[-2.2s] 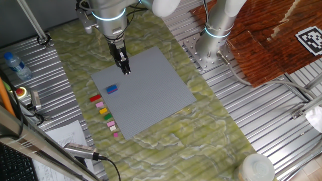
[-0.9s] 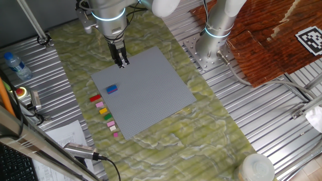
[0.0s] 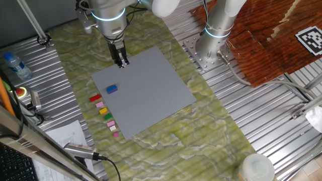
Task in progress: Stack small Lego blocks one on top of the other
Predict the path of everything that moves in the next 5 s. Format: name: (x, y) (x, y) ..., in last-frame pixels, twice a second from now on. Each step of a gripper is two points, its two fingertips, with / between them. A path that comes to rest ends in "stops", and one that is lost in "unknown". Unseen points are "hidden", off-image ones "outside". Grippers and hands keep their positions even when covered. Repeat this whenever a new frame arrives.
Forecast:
gripper: (121, 67)/(121, 67) (121, 68)/(121, 68) (120, 68)/(120, 68) (120, 68)/(120, 68) (120, 68)/(120, 68) (117, 70)/(117, 70) (110, 77)/(110, 77) (106, 83)/(106, 83) (105, 85)/(105, 85) (103, 89)/(103, 89) (103, 88)/(103, 88)

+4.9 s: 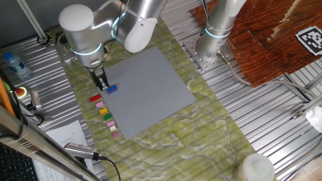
gripper: (103, 89)/(103, 89) (104, 90)/(102, 87) (101, 94)/(99, 91) (97, 98)/(94, 92) (95, 99)/(91, 93) (96, 100)/(92, 94) (96, 101)/(93, 95) stops

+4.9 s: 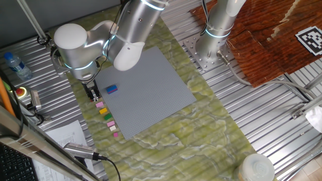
red Lego brick: (95, 99) (98, 94) (101, 89) (106, 83) (109, 83) (109, 85) (110, 86) stops
gripper: (95, 100)/(94, 97) (95, 99)/(94, 96) (97, 92)/(96, 90) (107, 83)/(105, 81) (108, 85)/(107, 83) (109, 86)/(108, 84) (109, 87)/(108, 85) (111, 87)/(110, 85) stops

